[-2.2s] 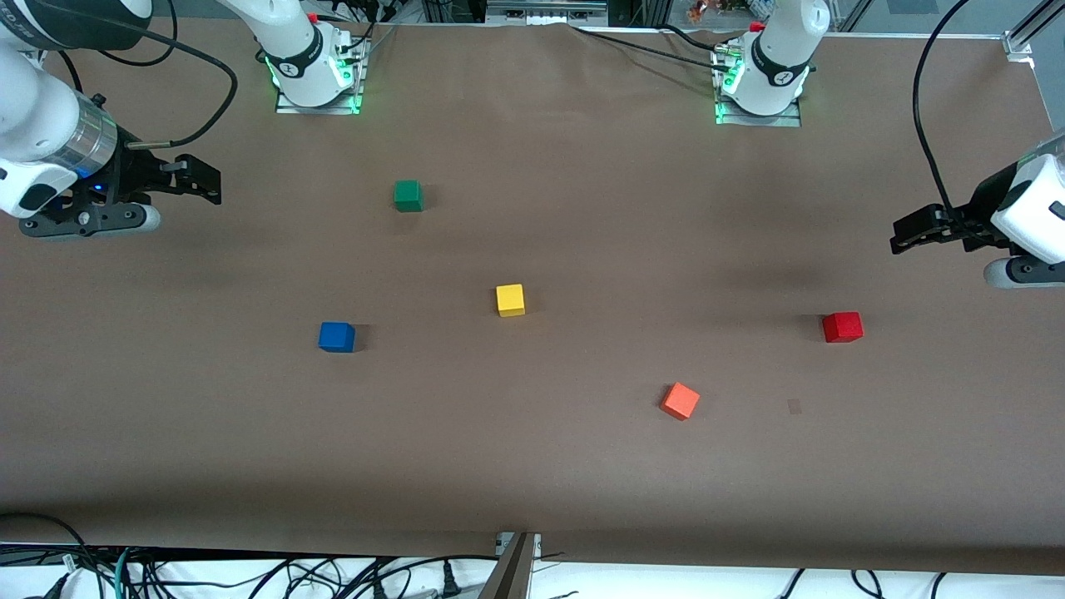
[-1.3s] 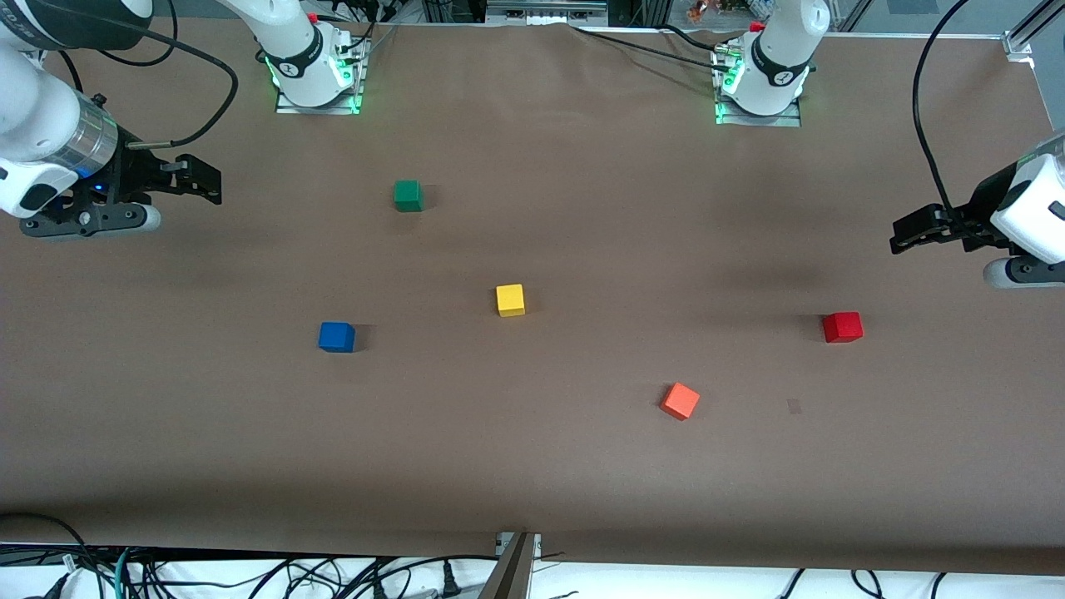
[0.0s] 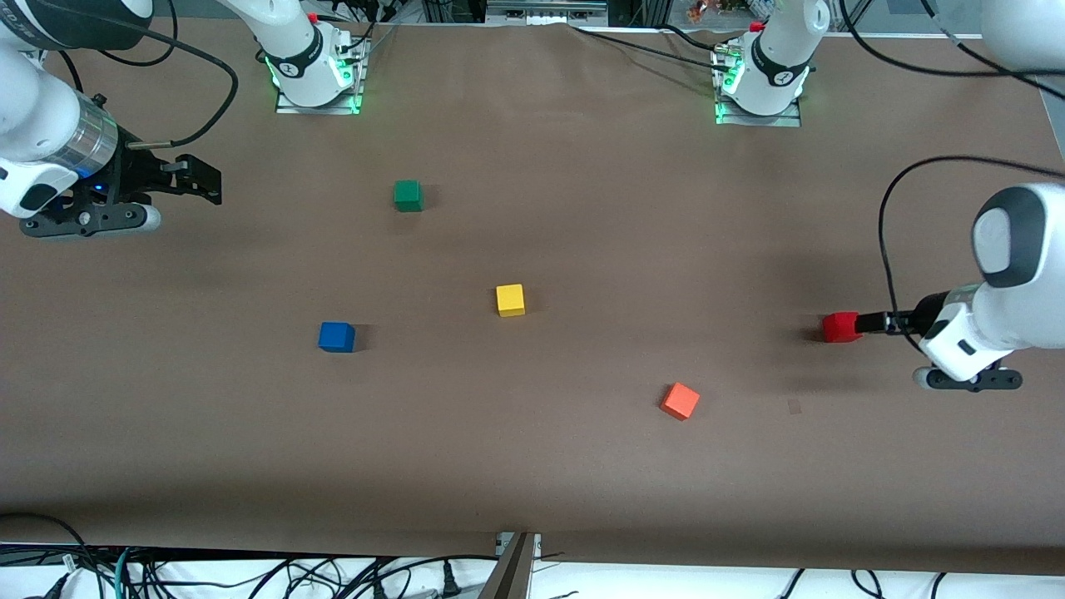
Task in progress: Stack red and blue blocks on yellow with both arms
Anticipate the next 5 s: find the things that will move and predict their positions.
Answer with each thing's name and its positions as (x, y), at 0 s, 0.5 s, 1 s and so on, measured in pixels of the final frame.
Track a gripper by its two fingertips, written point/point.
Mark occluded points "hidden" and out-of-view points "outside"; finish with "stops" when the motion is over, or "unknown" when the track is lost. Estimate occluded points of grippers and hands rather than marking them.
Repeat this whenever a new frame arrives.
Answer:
red block: (842, 328) (842, 328) (842, 328) (842, 328) (842, 328) (840, 329) (820, 334) (737, 326) (639, 308) (584, 296) (529, 285)
robot's left gripper: (858, 328)/(910, 328) (847, 333)/(893, 334) (832, 329)/(876, 331) (830, 324)/(873, 325) (828, 324)/(868, 325) (833, 325)/(858, 326) (816, 334)/(843, 337) (729, 324)/(757, 327) (609, 296)/(638, 297) (544, 291)/(572, 291) (512, 279)/(540, 278)
robot's right gripper: (152, 205)/(216, 199) (153, 205)/(217, 199) (153, 205)/(217, 199) (153, 205)/(217, 199) (153, 205)/(217, 199) (153, 205)/(217, 199) (153, 205)/(217, 199) (153, 205)/(217, 199) (153, 205)/(217, 199) (156, 206)/(220, 199) (176, 219)/(237, 211)

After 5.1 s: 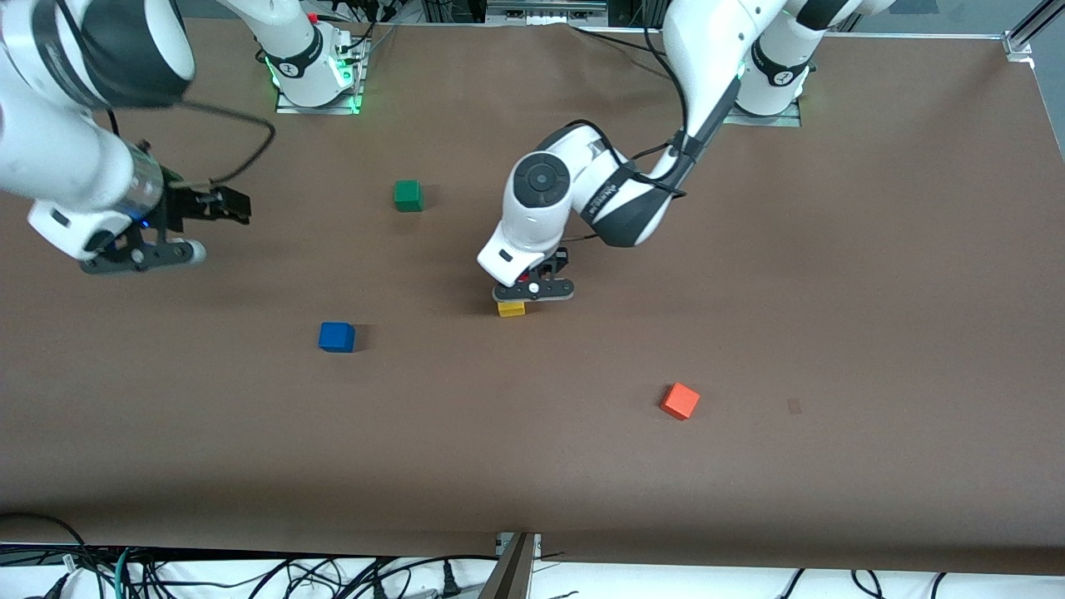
blue block: (336, 338) (336, 338) (336, 338) (336, 338) (336, 338) (331, 338) (319, 333) (340, 310) (425, 275) (486, 264) (505, 269)
robot's left gripper: (507, 276)/(534, 275) (497, 278)/(523, 276) (493, 285)/(519, 282) (491, 284)/(517, 282) (495, 287)/(522, 284) (492, 287)/(526, 283) (496, 297)/(542, 290) (564, 340)/(616, 330) (685, 359)/(744, 350) (837, 360)/(895, 347) (889, 325)/(948, 313)
robot's right gripper: (183, 225)/(243, 218) (203, 256)/(261, 248) (247, 295)/(300, 287) (282, 320)/(329, 318) (298, 329)/(342, 328) (310, 342)/(344, 341) (310, 341)/(335, 340) (305, 319)/(333, 317) (412, 277)/(441, 277) (464, 270)/(492, 268) (482, 280)/(511, 278)

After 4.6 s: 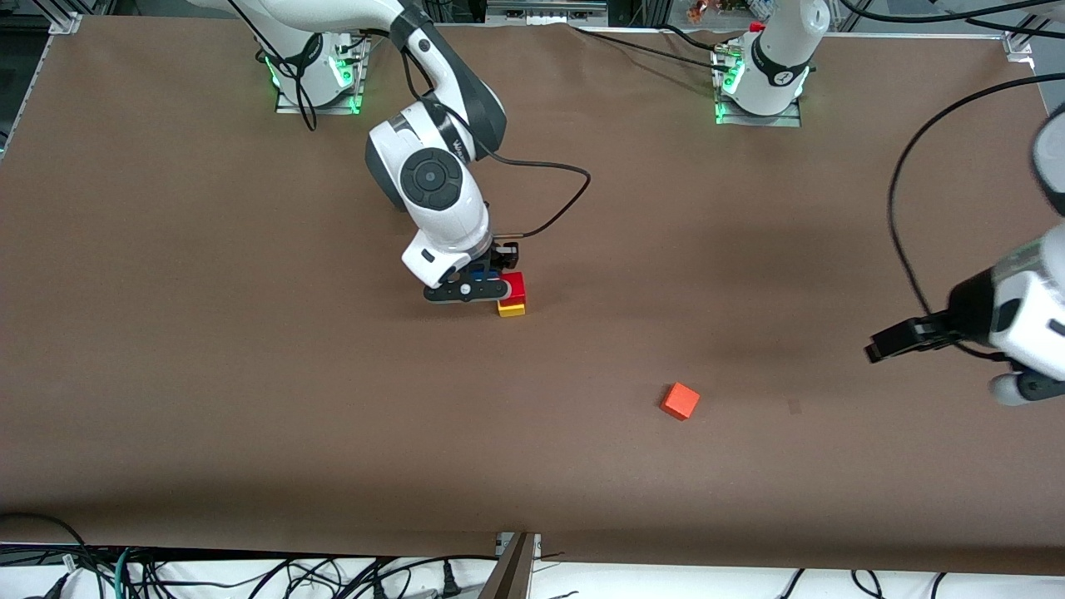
robot's left gripper: (866, 355)/(924, 343) (894, 315)/(954, 303) (895, 259)/(960, 248) (877, 244)/(942, 235) (872, 246)/(936, 237) stops
robot's right gripper: (468, 272)/(497, 270) (487, 281)/(515, 278) (487, 289)/(515, 286) (499, 284)/(527, 281) (497, 286)/(525, 283) (495, 287)/(523, 285) (491, 288)/(527, 285) (475, 277)/(526, 274) (411, 232)/(470, 235) (280, 194)/(340, 188) (172, 192)/(233, 185)

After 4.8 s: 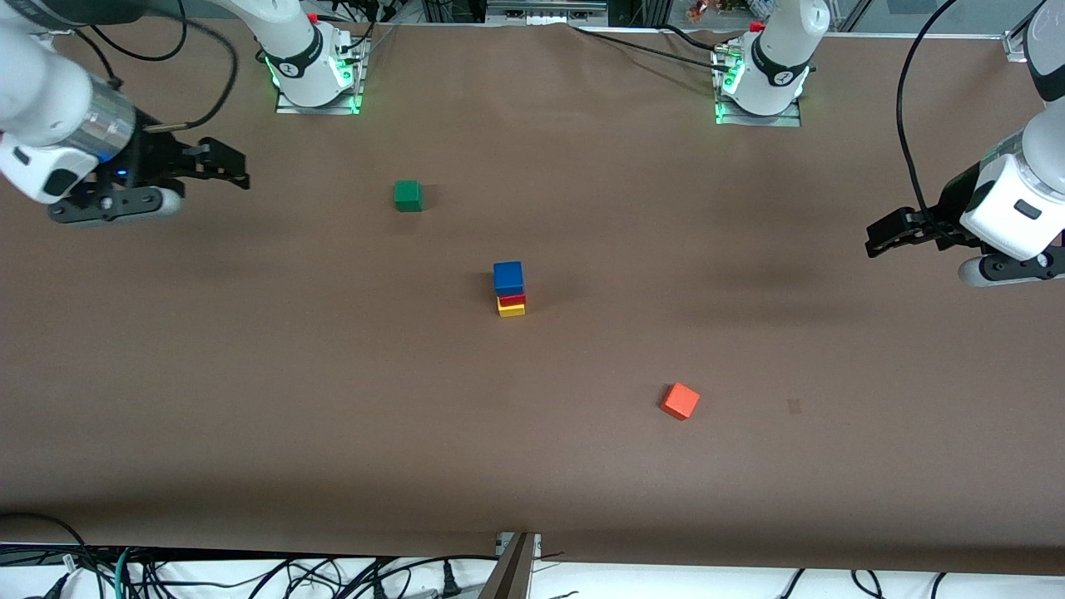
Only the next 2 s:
robot's right gripper: (186, 191)/(245, 183) (166, 197)/(230, 189) (161, 204)/(226, 197) stops

